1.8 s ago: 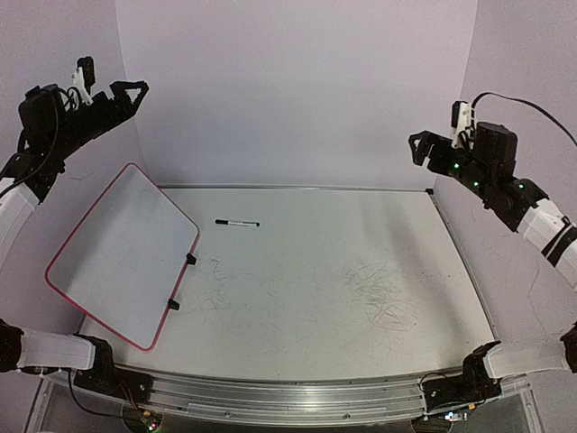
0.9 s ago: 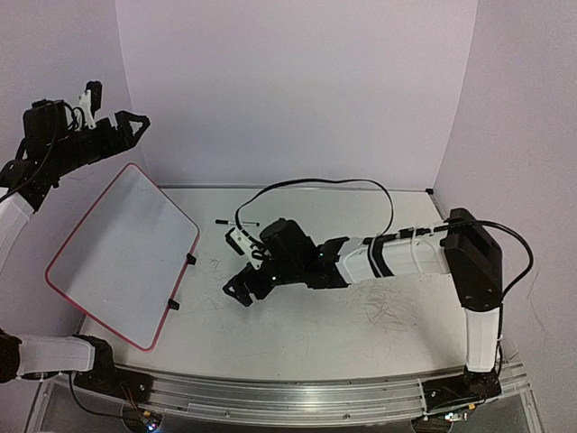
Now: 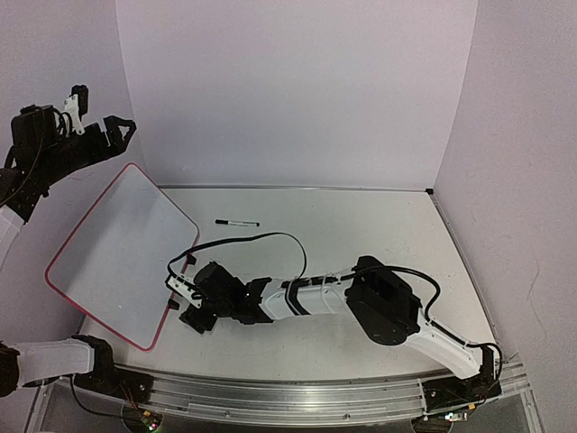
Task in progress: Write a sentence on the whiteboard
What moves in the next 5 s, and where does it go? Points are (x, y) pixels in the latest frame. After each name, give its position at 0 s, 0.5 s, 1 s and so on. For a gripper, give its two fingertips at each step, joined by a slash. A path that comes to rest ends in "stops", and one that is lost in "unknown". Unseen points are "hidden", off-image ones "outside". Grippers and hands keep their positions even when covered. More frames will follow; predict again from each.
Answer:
red-framed whiteboard: (128, 256) (128, 256) (128, 256) (138, 259) (171, 261) (203, 262) (261, 250) (281, 243) (285, 241) stops
left gripper: (135, 126)/(133, 122) (132, 129)/(128, 124) (132, 130)/(129, 125) (134, 133)/(131, 128) (136, 133)/(133, 129) (138, 134)/(135, 130) (153, 150)/(150, 146) (173, 165)/(170, 161) (188, 168)/(186, 164) (199, 172)/(196, 169) (201, 173)/(199, 169)
right gripper: (179, 319)/(184, 311) (170, 309)/(175, 302) (169, 308)/(172, 302) (176, 314)/(179, 309) (210, 318)/(213, 313) (243, 322)/(246, 316) (290, 315)/(294, 311) (298, 312)/(304, 305) (306, 308)/(311, 301) (334, 283)/(338, 275) (346, 274)/(350, 264)

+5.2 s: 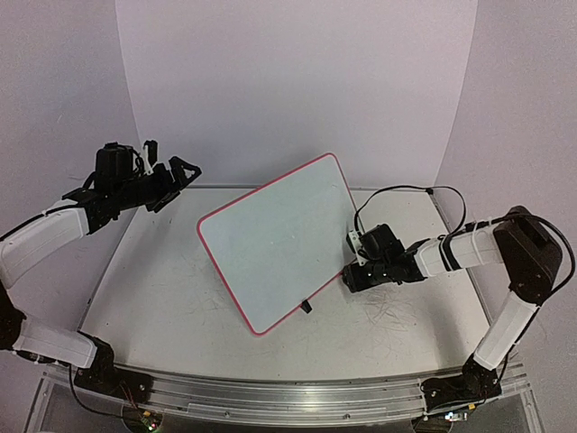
red-framed whiteboard: (285, 241) (285, 241) (292, 240) (307, 237) (325, 235) (330, 235) stops
black marker cap: hidden hidden hidden (222, 222) (222, 222) (222, 222) (222, 222) (222, 222) (222, 232) (214, 238) (202, 243)
left gripper: (200, 171)/(197, 168) (199, 173)/(197, 170) (197, 175)/(195, 171) (196, 177)/(193, 172) (198, 180)/(196, 176) (213, 211)/(210, 207) (223, 213)/(217, 196) (242, 203)/(241, 187) (243, 221)/(239, 207) (234, 233)/(227, 222) (218, 241)/(208, 233)
right gripper: (343, 279)/(347, 269) (339, 277)/(344, 270) (345, 279)/(350, 274) (353, 285)/(359, 281) (358, 294)/(364, 291) (360, 299)/(370, 294) (378, 271)/(387, 264) (382, 260)/(391, 256) (389, 240)/(397, 237) (387, 223)/(394, 220) (379, 208)/(385, 205)

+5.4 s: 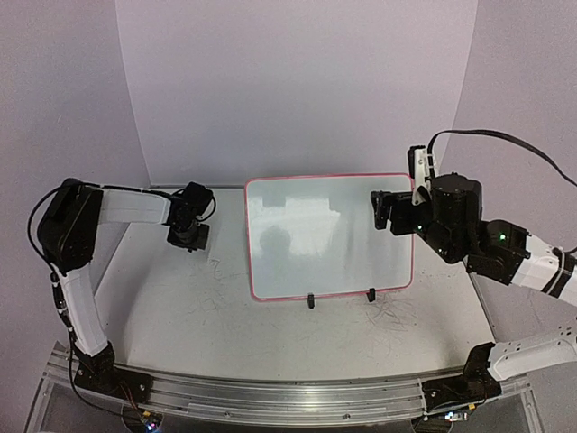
white marker pen: hidden (201, 157) (258, 179) (279, 214) (291, 235) (295, 244) (299, 249) stops
black marker cap: (191, 247) (193, 181) (239, 204) (261, 232) (269, 253) (271, 261) (274, 265) stops
left gripper: (204, 247)/(192, 244) (197, 176)/(192, 172) (247, 198)/(245, 193) (270, 226)/(269, 222) (278, 249)/(277, 244) (280, 257)/(279, 253) (283, 261)/(282, 257) (284, 263)/(283, 259) (284, 265)/(283, 261) stops
right gripper: (371, 195)/(378, 192) (316, 190)/(319, 186) (282, 193)/(285, 189) (291, 192)/(293, 187) (302, 209)/(305, 204) (308, 222)/(307, 215) (300, 241)/(301, 234) (297, 249)/(298, 244) (294, 255)/(294, 251) stops

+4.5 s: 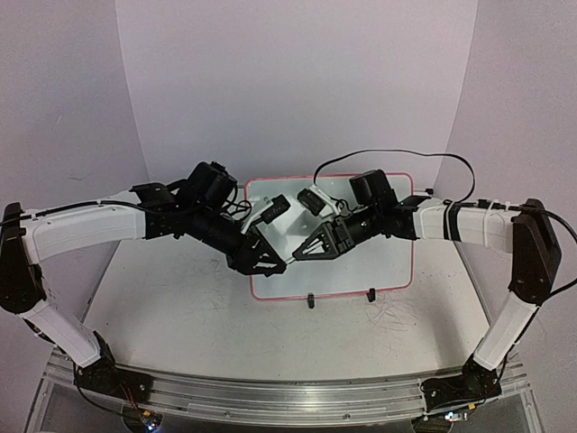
white marker pen: (300, 253) (300, 252) (301, 249) (321, 236) (338, 223) (345, 205) (367, 188) (385, 176) (371, 188) (330, 198) (299, 217)
black marker cap: (275, 270) (275, 266) (275, 262) hidden hidden hidden hidden (199, 284) stops
left gripper: (285, 270)/(284, 263) (284, 269)/(283, 262) (283, 265)/(282, 260) (240, 262)/(238, 256) (208, 265)/(204, 260) (207, 289)/(200, 286) (206, 291)/(199, 288) (206, 289)/(197, 283) (202, 261)/(200, 244) (206, 206)/(203, 201) (231, 197)/(228, 193)
right gripper: (293, 256)/(294, 253) (293, 253)/(294, 250) (294, 251)/(295, 247) (318, 238)/(319, 234) (337, 224)/(338, 219) (342, 207)/(345, 202) (364, 189)/(367, 184) (380, 177)/(383, 173) (366, 189)/(370, 184) (325, 198)/(328, 194) (292, 217)/(294, 213)

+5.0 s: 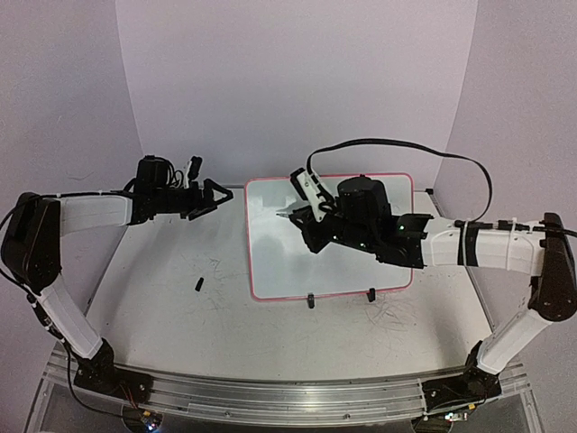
white marker pen: (297, 218) (302, 214) (290, 218) (271, 231) (268, 233) (268, 232) (267, 232) (267, 228) (268, 227) (268, 229) (268, 233)
left gripper: (233, 197)/(230, 192) (242, 202)/(240, 198) (253, 218)/(252, 213) stops
right gripper: (289, 218)/(292, 214) (293, 212)/(297, 208) (282, 218)/(286, 215) (265, 232)/(268, 227) (260, 233)/(264, 229) (261, 232)/(265, 227) (261, 231)/(264, 227) (261, 227)/(264, 224) (261, 227)/(265, 223) (261, 228)/(265, 225) (261, 232)/(265, 228)

